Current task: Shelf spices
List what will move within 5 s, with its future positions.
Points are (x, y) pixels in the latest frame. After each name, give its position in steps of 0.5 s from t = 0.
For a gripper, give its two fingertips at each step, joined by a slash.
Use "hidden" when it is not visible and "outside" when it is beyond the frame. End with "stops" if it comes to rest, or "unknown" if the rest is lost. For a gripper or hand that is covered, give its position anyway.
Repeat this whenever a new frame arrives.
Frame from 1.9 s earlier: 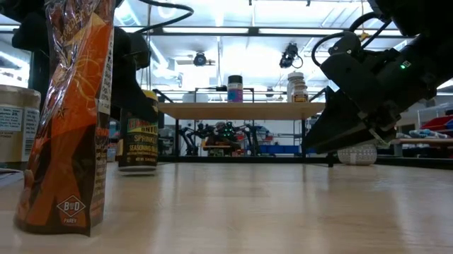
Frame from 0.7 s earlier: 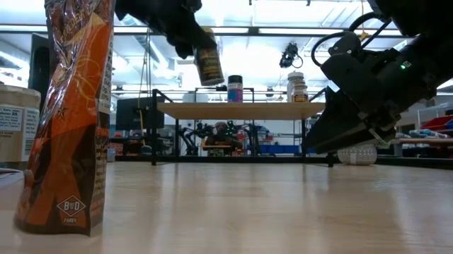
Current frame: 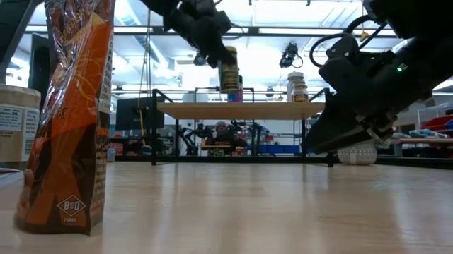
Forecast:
yellow-lidded seasoning bottle: (228, 70) (231, 79) (232, 83) (233, 85) stops
robot's left gripper: (235, 70)/(233, 65) (237, 81)/(236, 76) (237, 89)/(238, 85) (238, 90)/(239, 85) (237, 92)/(238, 87) (237, 84)/(239, 79) (232, 68)/(233, 61) (217, 31)/(215, 24) outside (147, 9)/(147, 8) (118, 42)/(118, 41)

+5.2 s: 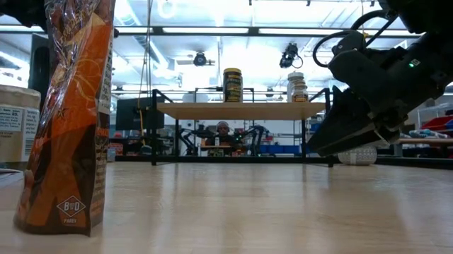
robot's left gripper: (118, 34)/(118, 34) (120, 31)/(120, 31) (122, 35)/(120, 31) (118, 32)/(115, 27) (114, 30)/(110, 25) (105, 19)/(102, 15) (94, 35)/(90, 30) (115, 49)/(107, 38) (68, 55)/(64, 48) outside outside
robot's right gripper: (308, 149)/(318, 155) (300, 146)/(310, 152) (273, 117)/(282, 129) (250, 69)/(256, 85) (228, 43)/(236, 57) (145, 67)/(154, 79) (129, 100)/(140, 107) (159, 111)/(169, 115) (188, 126)/(198, 130) (224, 123)/(234, 127) (257, 80)/(265, 88)

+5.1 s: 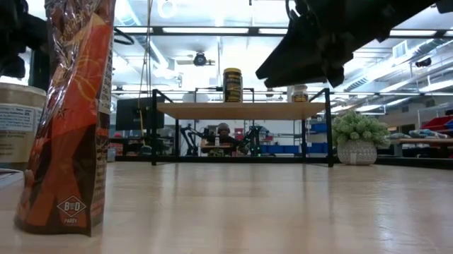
spice jar with beige lid: (16, 128) (88, 131) (174, 136) (205, 138) (205, 138) (205, 138) (205, 138) (203, 138) (203, 138) (203, 137) (202, 114)
robot's left gripper: outside (40, 108)/(40, 108) (130, 99)/(130, 99) (159, 100)/(159, 100) (139, 77)/(139, 77) (128, 95)/(128, 95) (128, 96)/(128, 96) (127, 96)/(127, 96) (127, 96)/(127, 96) (127, 96)/(127, 96) (129, 91)/(129, 91)
robot's right gripper: (257, 75)/(265, 84) (255, 70)/(263, 79) (254, 66)/(261, 76) (273, 84)/(282, 94) (290, 100)/(299, 110) (259, 117)/(276, 128) (227, 143)/(253, 155) (193, 162)/(218, 161) (184, 150)/(209, 153) (180, 143)/(198, 146) (178, 119)/(195, 123)

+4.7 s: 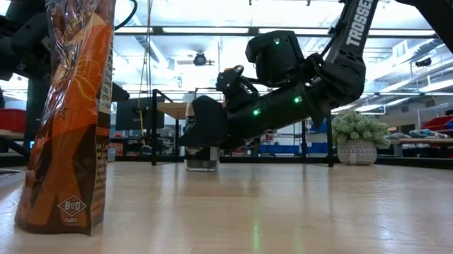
spice jar with beige lid: (202, 137) (205, 97) (208, 64) (205, 49) (202, 44) (203, 44) (203, 46) (200, 44) (199, 39) stops
robot's left gripper: (127, 96)/(127, 96) (133, 79)/(133, 79) (145, 68)/(138, 52) (149, 46)/(140, 29) (160, 28)/(151, 14) (160, 27)/(153, 12) (166, 46)/(155, 20) (168, 46)/(158, 15) (200, 33)/(194, 3) (216, 33)/(213, 2) (216, 29)/(213, 3)
robot's right gripper: (179, 141)/(197, 144) (181, 103)/(198, 109) (186, 61)/(201, 74) (180, 41)/(191, 64) (180, 42)/(191, 63) (180, 41)/(191, 64) (180, 44)/(191, 66) (179, 42)/(188, 65) (177, 42)/(186, 64) (175, 34)/(184, 57) (175, 34)/(184, 56)

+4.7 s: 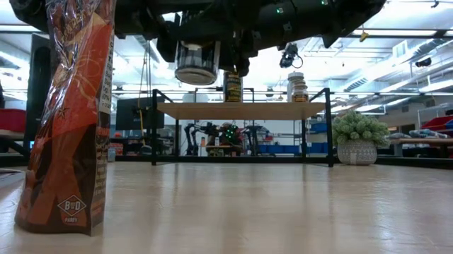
spice jar with beige lid: (198, 39) (199, 39) (199, 40) (209, 42) (213, 39) (213, 40) (202, 46) (190, 46) (189, 57) (198, 76) (196, 86)
robot's left gripper: (216, 29)/(213, 4) (216, 29)/(213, 2) (216, 30)/(213, 4) (216, 30)/(214, 6) (217, 28)/(215, 3) (216, 30)/(215, 6) (209, 38)/(208, 17) (189, 30)/(191, 18) (192, 47)/(195, 38) (202, 73)/(205, 65) (199, 82)/(201, 76)
robot's right gripper: (175, 35)/(184, 57) (175, 33)/(184, 57) (175, 36)/(186, 62) (196, 52)/(207, 71) (207, 44)/(218, 65) (214, 36)/(223, 59) (258, 34)/(262, 59) (279, 31)/(285, 58) (283, 27)/(292, 58) (282, 29)/(292, 58) (280, 33)/(291, 54)

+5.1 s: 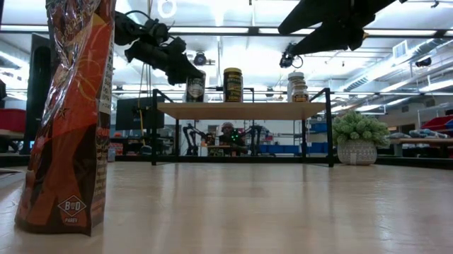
robot's left gripper: (198, 83)/(201, 77) (200, 84)/(202, 79) (199, 86)/(201, 80) (198, 87)/(201, 82) (199, 88)/(203, 82) (199, 89)/(204, 82) (200, 88)/(205, 81) (202, 77)/(207, 71) (204, 65)/(210, 53) (210, 44)/(207, 27) (176, 38)/(171, 17)
robot's right gripper: (279, 33)/(291, 53) (273, 40)/(289, 55) (272, 43)/(287, 56) (270, 40)/(285, 54) stops

